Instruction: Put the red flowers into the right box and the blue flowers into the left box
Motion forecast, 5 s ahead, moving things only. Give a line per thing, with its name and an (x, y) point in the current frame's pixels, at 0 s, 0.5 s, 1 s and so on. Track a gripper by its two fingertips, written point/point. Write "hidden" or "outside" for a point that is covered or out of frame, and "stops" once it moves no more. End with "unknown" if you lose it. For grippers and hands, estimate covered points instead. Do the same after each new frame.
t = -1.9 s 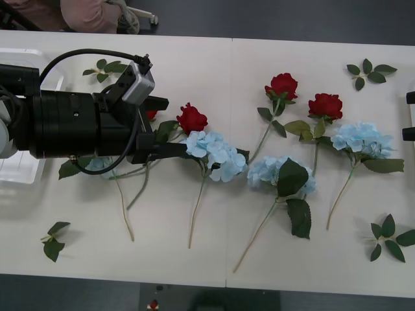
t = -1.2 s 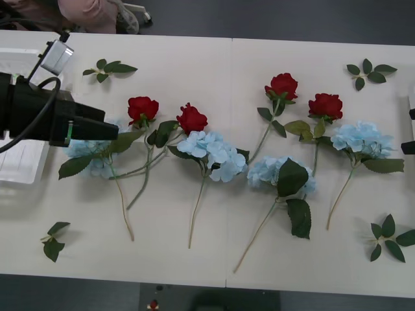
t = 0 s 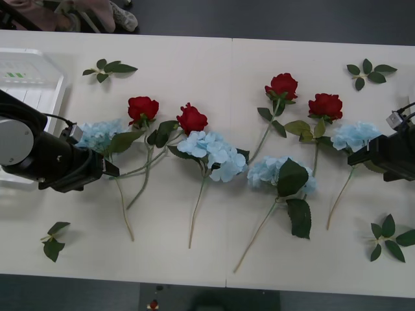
blue hydrangea: (105, 162) (104, 161) (104, 161) (105, 161) (109, 161) (86, 138) (24, 82) (3, 84) (8, 113) stops
blue hydrangea: (359, 159) (359, 159) (357, 159) (357, 159) (355, 160) (349, 147) (359, 104) (358, 63) (318, 41) (271, 35) (243, 30)
robot's left gripper: (116, 173)/(85, 186) (120, 160)/(88, 170) (133, 164)/(101, 172) (139, 168)/(108, 174) (124, 170)/(121, 171) (110, 162)/(109, 162) (1, 92)/(1, 91) outside outside (9, 79)/outside (128, 157)/(107, 146)
robot's right gripper: (351, 162)/(383, 177) (335, 172)/(368, 186) (331, 176)/(363, 190) (332, 181)/(364, 195) (335, 186)/(349, 192) (341, 187)/(341, 187) (358, 142)/(358, 142) (345, 117)/(345, 117) (296, 78)/(296, 78) (241, 46)/(241, 46) (236, 36)/(236, 36)

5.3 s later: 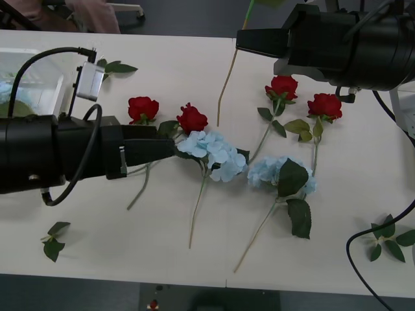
blue hydrangea: (244, 27) (244, 27) (244, 27) (244, 27) (197, 17) (85, 36) (9, 52) (21, 107) stops
robot's left gripper: (169, 147)/(154, 134) (248, 107)/(223, 94) (255, 97)/(242, 92) (248, 94)/(247, 94) (216, 85)/(216, 85) (39, 89)/(39, 89) outside outside outside outside (103, 116)/(73, 113)
robot's right gripper: (236, 36)/(236, 36) (236, 36)/(236, 36) (236, 36)/(236, 36) (236, 35)/(236, 37) (237, 25)/(235, 44) (247, 39)/(251, 53) (296, 78)/(320, 93) (336, 101)/(369, 117) (326, 121)/(359, 134) (315, 127)/(346, 137) (310, 130)/(341, 138)

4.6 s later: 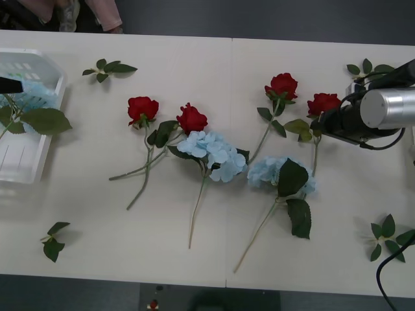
red rose with light leaves: (316, 131) (316, 132) (319, 133) (322, 136) (323, 135) (355, 109) hidden hidden hidden hidden hidden
red rose with dark leaves: (148, 135) (148, 135) (148, 135) (148, 135) (148, 135) (148, 135) (148, 135) (148, 135) (148, 135) (144, 130) (146, 89)
red rose with bare stem: (176, 136) (176, 136) (176, 136) (176, 136) (176, 136) (176, 136) (176, 136) (176, 136) (176, 136) (175, 133) (182, 141)
robot's left gripper: (21, 88)/outside (116, 122)/(86, 116) (138, 126)/(109, 121) (165, 128)/(135, 129) (157, 139)/(127, 143) (153, 131)/(123, 135) (163, 131)/(133, 136) (167, 134)/(137, 136) (155, 134)/(144, 134) (143, 130)/(142, 130) (147, 88)/(146, 88)
robot's right gripper: (313, 127)/(344, 137) (309, 129)/(340, 137) (311, 131)/(337, 138) (314, 137)/(328, 139) (321, 138)/(321, 138) (352, 114)/(352, 114) outside outside outside outside outside

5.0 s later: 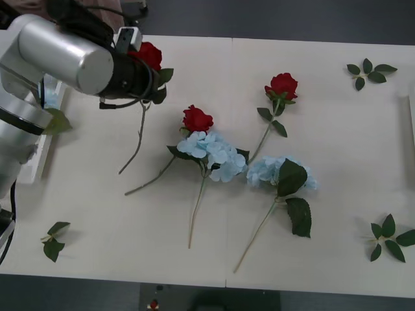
red rose with dark leaves: (146, 89) (156, 52) (254, 39) (271, 33) (289, 28) (306, 23) (309, 26) (312, 30) (347, 44) (402, 66) hidden
robot's left gripper: (147, 88)/(146, 88) (158, 51)/(157, 51) (252, 21)/(251, 21) outside outside outside outside outside/(271, 1) outside/(252, 23) (190, 94)/(160, 100) (157, 127)/(130, 120)
robot's right gripper: outside (386, 114)/(411, 113) (351, 95)/(364, 86) (340, 86)/(337, 77) (315, 79)/(316, 72) (304, 71)/(305, 68) (305, 68)/(305, 68) (306, 70)/(306, 70) (354, 103)/(355, 103) outside outside

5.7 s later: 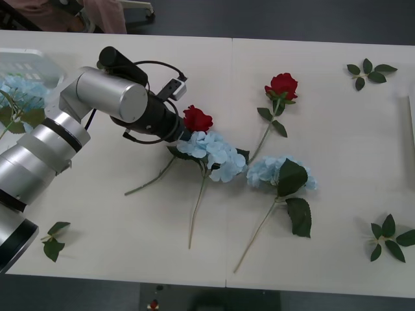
red rose with bare stem: (182, 141) (183, 143) (183, 144) (179, 140) (185, 95) (227, 29) (291, 26) (313, 27) (318, 29) stops
blue hydrangea: (209, 169) (211, 172) stops
robot's left gripper: (188, 135)/(163, 120) (195, 145)/(171, 128) (187, 147)/(174, 135) (180, 141)/(180, 141) (188, 97)/(188, 97) (220, 1)/(220, 1) outside outside stops
robot's right gripper: outside outside (404, 135)/outside (327, 147)/(360, 170) (283, 170)/(318, 191) (290, 161)/(325, 177) (314, 143)/(338, 146) (316, 132)/(326, 130) (305, 87)/(314, 90) (305, 54)/(314, 63) (305, 56)/(306, 57)

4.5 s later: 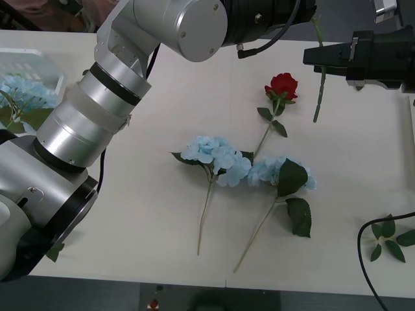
red rose with bare stem: (318, 29) (318, 29) (318, 29) (332, 32) (369, 22) hidden hidden hidden hidden hidden hidden
robot's left gripper: outside outside outside/(298, 1) outside/(287, 5) (287, 16)/(246, 30) (198, 128)/(172, 137) (189, 179)/(159, 177) (215, 184)/(183, 176) (228, 185)/(197, 176) (223, 183)/(195, 173) (216, 185)/(211, 182)
robot's right gripper: (305, 56)/(314, 65) (305, 56)/(306, 57) (305, 57)/(305, 57) (312, 58)/(312, 58) (374, 70)/(374, 70) outside outside outside outside (398, 128)/outside (311, 143)/(346, 158)

